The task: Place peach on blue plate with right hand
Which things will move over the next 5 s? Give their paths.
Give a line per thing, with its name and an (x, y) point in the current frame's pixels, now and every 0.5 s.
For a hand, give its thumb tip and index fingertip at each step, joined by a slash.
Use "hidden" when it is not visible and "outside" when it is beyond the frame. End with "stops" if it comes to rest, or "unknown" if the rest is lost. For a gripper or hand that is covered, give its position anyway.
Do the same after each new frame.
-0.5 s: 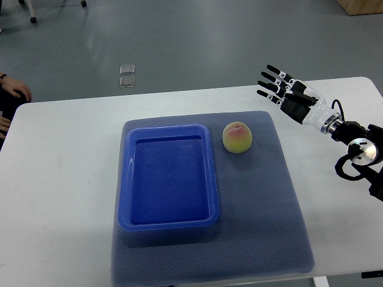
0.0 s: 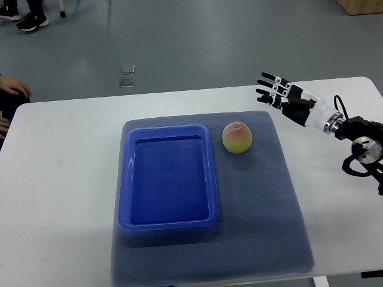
yellow-red peach: (238, 138) (238, 138) (238, 138) (238, 138) (237, 137) (232, 121) (195, 129) (175, 157) (171, 168) (169, 168) (159, 164)
right robot hand: (282, 100)/(262, 74) (265, 120)/(247, 90) (248, 139)/(233, 106) (243, 151)/(227, 118) (240, 151)/(224, 118) (232, 135)/(218, 109) (199, 144)/(179, 115) (181, 172)/(157, 145) (178, 183)/(152, 157) (180, 180)/(154, 151) (190, 158)/(166, 119)
human hand on the left: (10, 121)/(9, 125) (7, 122)/(5, 127) (4, 124)/(2, 129) outside outside outside outside outside (15, 108)/(14, 113) (18, 106)/(15, 112) (19, 105)/(14, 114)
human hand on the right: (17, 94)/(28, 97) (13, 92)/(24, 95) (8, 90)/(20, 93) (2, 88)/(13, 91) (0, 87)/(8, 90) (0, 89)/(7, 93) (9, 96)/(18, 100) (24, 97)/(32, 101) (33, 93)/(42, 97) (36, 86)/(46, 90) (41, 85)/(50, 89)

